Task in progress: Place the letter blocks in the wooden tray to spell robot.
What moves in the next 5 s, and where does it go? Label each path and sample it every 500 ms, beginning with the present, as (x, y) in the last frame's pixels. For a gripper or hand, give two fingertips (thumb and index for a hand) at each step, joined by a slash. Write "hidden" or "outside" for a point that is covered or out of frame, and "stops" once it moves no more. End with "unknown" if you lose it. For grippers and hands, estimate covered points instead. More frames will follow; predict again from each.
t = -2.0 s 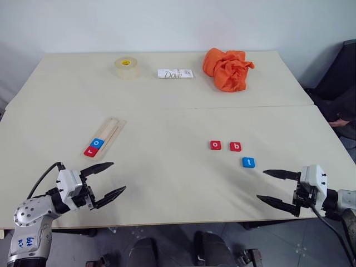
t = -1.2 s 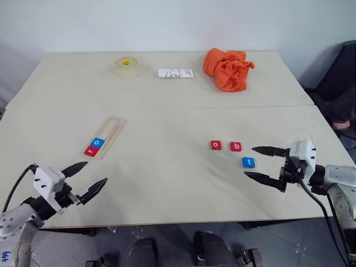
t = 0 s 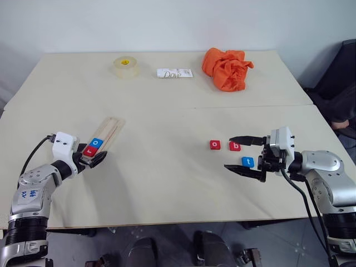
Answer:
wooden tray: (103, 139) (110, 137) (151, 142) (185, 166) (189, 172) (200, 176) (200, 178) (202, 178) (201, 178) stops
red letter r block: (90, 151) (96, 149) (133, 151) (161, 167) (166, 172) (177, 174) (178, 175) (179, 175) (178, 175) stops
blue letter o block: (96, 143) (103, 141) (144, 146) (174, 165) (179, 171) (190, 174) (190, 175) (192, 175) (191, 175) stops
red letter b block: (235, 146) (234, 146) (238, 147) (238, 147) (238, 147) (240, 147) (241, 148) (242, 148) (242, 148) (240, 147) (238, 147)
red letter o block: (215, 145) (214, 145) (217, 145) (218, 145) (219, 145) (220, 145) (221, 146) (222, 146) (222, 146) (220, 146) (219, 145)
blue letter t block: (248, 162) (247, 161) (250, 163) (251, 163) (251, 163) (253, 164) (253, 164) (255, 165) (254, 164) (253, 164) (251, 163)
left gripper: (87, 144)/(107, 151) (92, 145)/(108, 153) (133, 142)/(143, 160) (166, 157)/(169, 179) (172, 162)/(174, 184) (184, 165)/(184, 187) (172, 158)/(173, 183) (156, 155)/(158, 183) (151, 158)/(151, 187) (153, 159)/(153, 187) (156, 158)/(156, 187)
right gripper: (229, 139)/(224, 165) (230, 139)/(225, 165) (234, 140)/(228, 166) (243, 145)/(235, 170) (246, 146)/(237, 171) (246, 145)/(236, 170) (255, 145)/(242, 166) (268, 145)/(248, 158) (269, 153)/(249, 165) (268, 144)/(247, 154) (249, 140)/(229, 146)
human hand: (331, 123)/(333, 129) (330, 122)/(332, 128) (336, 125)/(338, 131) (336, 125)/(338, 131) (337, 126)/(339, 131) (338, 127)/(340, 132) (340, 128)/(342, 133) (341, 129)/(344, 135) (340, 129)/(342, 134) (339, 127)/(341, 133) (336, 125)/(338, 131)

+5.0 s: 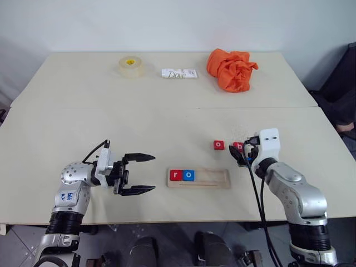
red letter b block: (238, 147) (238, 147) (241, 159) (245, 171) (247, 178) (245, 178) (246, 178) (246, 178) (244, 178) (239, 176) (226, 172)
left gripper: (156, 158)/(156, 187) (156, 159)/(157, 187) (155, 157)/(155, 186) (154, 156)/(153, 185) (153, 158)/(152, 186) (150, 163)/(148, 192) (144, 172)/(143, 201) (141, 181)/(139, 211) (141, 183)/(140, 213) (142, 180)/(142, 210) (143, 174)/(142, 204)
right gripper: (249, 140)/(229, 146) (246, 141)/(229, 145) (248, 155)/(233, 157) (251, 168)/(238, 170) (254, 174)/(237, 176) (254, 170)/(234, 176) (250, 167)/(240, 185) (247, 166)/(244, 190) (243, 169)/(242, 188) (237, 170)/(237, 182) (224, 166)/(223, 179)
human hand: (336, 125)/(338, 131) (335, 125)/(338, 130) (333, 123)/(336, 129) (331, 122)/(333, 127) (331, 122)/(334, 127) (333, 122)/(335, 128) (333, 122)/(336, 128) (333, 122)/(336, 128) stops

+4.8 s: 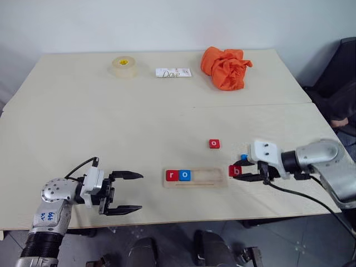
red letter b block: (235, 171) (212, 175) (203, 175) (199, 175) stops
left gripper: (144, 176)/(142, 207) (141, 169)/(141, 200) (140, 168)/(141, 198) (140, 168)/(141, 199) (140, 168)/(141, 198) (140, 164)/(142, 194) (139, 158)/(141, 186) (137, 153)/(139, 180) (135, 153)/(138, 180) (134, 156)/(136, 184) (134, 159)/(135, 187)
right gripper: (233, 165)/(233, 177) (210, 168)/(210, 181) (202, 168)/(202, 181) (197, 168)/(197, 181) (198, 166)/(197, 179) (215, 154)/(211, 175) (246, 150)/(237, 171) (270, 150)/(256, 168) (265, 145)/(251, 163) (243, 138)/(225, 148) (225, 139)/(206, 143)
human hand: (330, 121)/(333, 126) (332, 121)/(334, 127) (331, 121)/(334, 127) (330, 121)/(333, 126) (331, 121)/(333, 127) (334, 123)/(336, 129) (335, 124)/(337, 129) (336, 124)/(338, 130) (337, 124)/(339, 130) (336, 124)/(339, 130) (332, 122)/(334, 127)

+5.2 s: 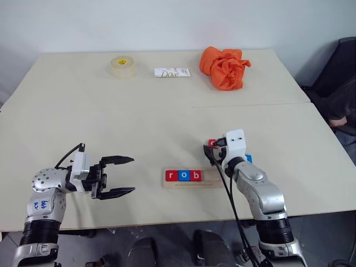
red letter o block: (214, 144) (213, 143) (224, 155) (234, 166) (243, 176) (243, 176) (243, 175) (241, 175) (227, 166) (208, 175) (209, 174)
left gripper: (135, 160)/(135, 188) (135, 160)/(135, 189) (137, 160)/(138, 188) (140, 159)/(141, 187) (142, 159)/(144, 186) (146, 161)/(147, 189) (145, 164)/(148, 193) (142, 165)/(146, 194) (141, 162)/(144, 191) (136, 165)/(139, 194) (135, 165)/(138, 194)
right gripper: (222, 141)/(204, 145) (219, 140)/(208, 143) (232, 150)/(216, 154) (245, 160)/(225, 166) (255, 164)/(233, 175) (245, 165)/(238, 187) (240, 166)/(241, 188) (238, 169)/(240, 181) (223, 160)/(224, 173) (204, 167)/(204, 180) (205, 167)/(205, 180)

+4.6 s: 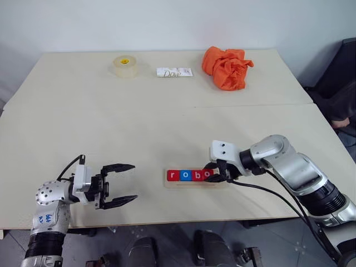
blue letter t block: hidden hidden hidden hidden hidden hidden (252, 162) (251, 161) (251, 162) (249, 162) (244, 175)
left gripper: (135, 166)/(138, 196) (135, 164)/(138, 194) (134, 163)/(138, 192) (135, 162)/(138, 191) (135, 161)/(138, 190) (137, 159)/(140, 188) (139, 158)/(142, 187) stops
right gripper: (204, 167)/(204, 180) (205, 167)/(205, 180) (206, 167)/(206, 180) (206, 167)/(206, 181) (205, 163)/(205, 183) (234, 159)/(228, 181) (273, 159)/(258, 175) (269, 156)/(249, 166) (260, 156)/(242, 160) (255, 159)/(243, 162) (251, 171)/(236, 174)
human hand: (331, 121)/(333, 127) (331, 121)/(333, 127) (330, 121)/(333, 126) (330, 121)/(333, 126) (332, 121)/(334, 127) (335, 123)/(337, 129) stops

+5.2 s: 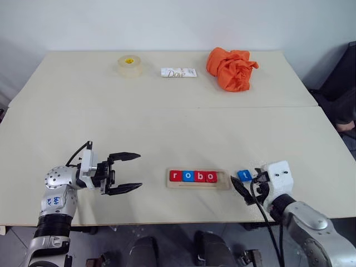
blue letter t block: (244, 175) (244, 175) (245, 175) (237, 170) (229, 171) (223, 176) (219, 177) stops
left gripper: (141, 155)/(142, 184) (145, 160)/(146, 189) (141, 168)/(145, 197) (141, 165)/(146, 194) (142, 162)/(146, 191) (141, 163)/(145, 191) (141, 164)/(146, 192) (141, 163)/(146, 192) (142, 162)/(146, 191) (142, 162)/(147, 191) (139, 159)/(146, 186)
right gripper: (255, 168)/(230, 176) (246, 167)/(237, 191) (244, 165)/(245, 190) (236, 163)/(236, 180) (229, 165)/(229, 177) (222, 169)/(222, 182) (217, 171)/(218, 184) (214, 167)/(215, 188) (218, 176)/(218, 186) (218, 181)/(218, 183) (226, 174)/(227, 183)

